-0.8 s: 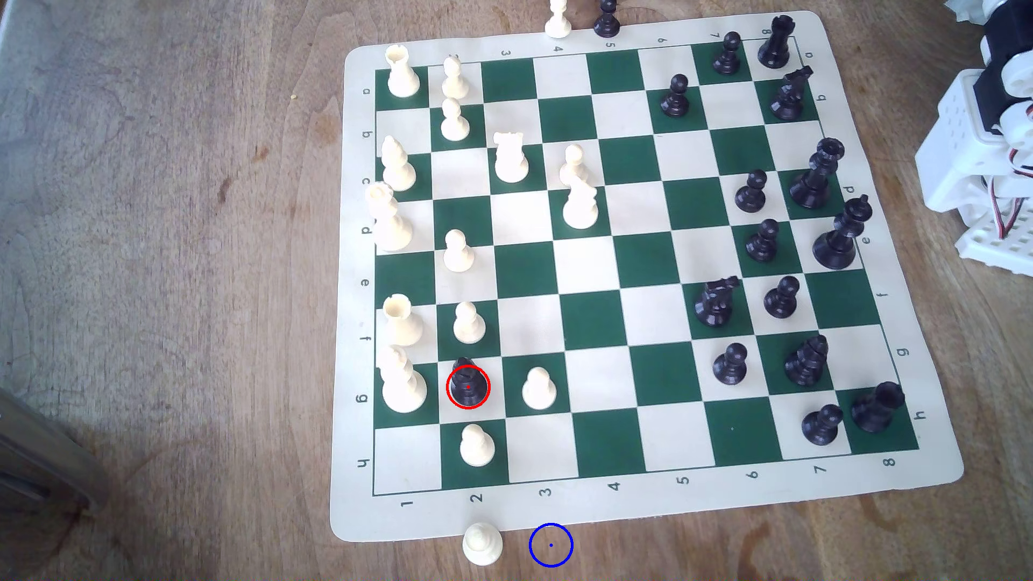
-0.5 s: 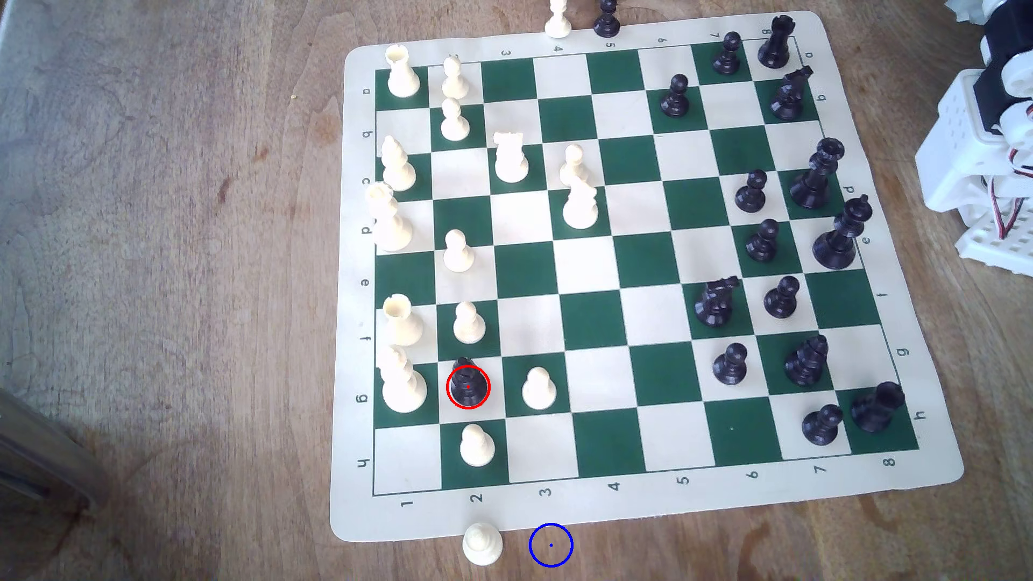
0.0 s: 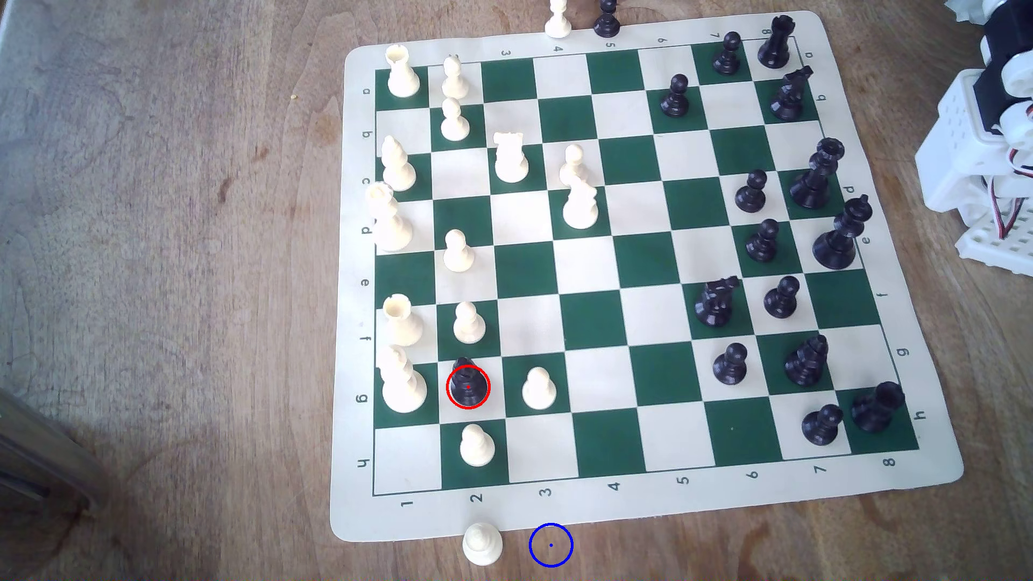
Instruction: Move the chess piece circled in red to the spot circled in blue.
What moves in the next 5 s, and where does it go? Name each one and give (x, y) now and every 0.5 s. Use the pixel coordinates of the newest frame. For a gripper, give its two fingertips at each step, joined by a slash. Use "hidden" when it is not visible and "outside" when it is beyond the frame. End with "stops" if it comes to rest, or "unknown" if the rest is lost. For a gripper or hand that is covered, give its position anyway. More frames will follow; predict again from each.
black chess bishop: (468, 382) (468, 382) (468, 382) (468, 382) (468, 382) (468, 382) (467, 378) (460, 357) (453, 335) (503, 422) (566, 536)
gripper: outside outside (646, 123)/(662, 167) (549, 336)/(566, 372) (483, 361)/(496, 396) (464, 370)/(475, 405) (436, 357)/(445, 391) (446, 359)/(449, 370) (434, 329)/(436, 340) (518, 400)/(525, 413) (554, 535)/(562, 548)

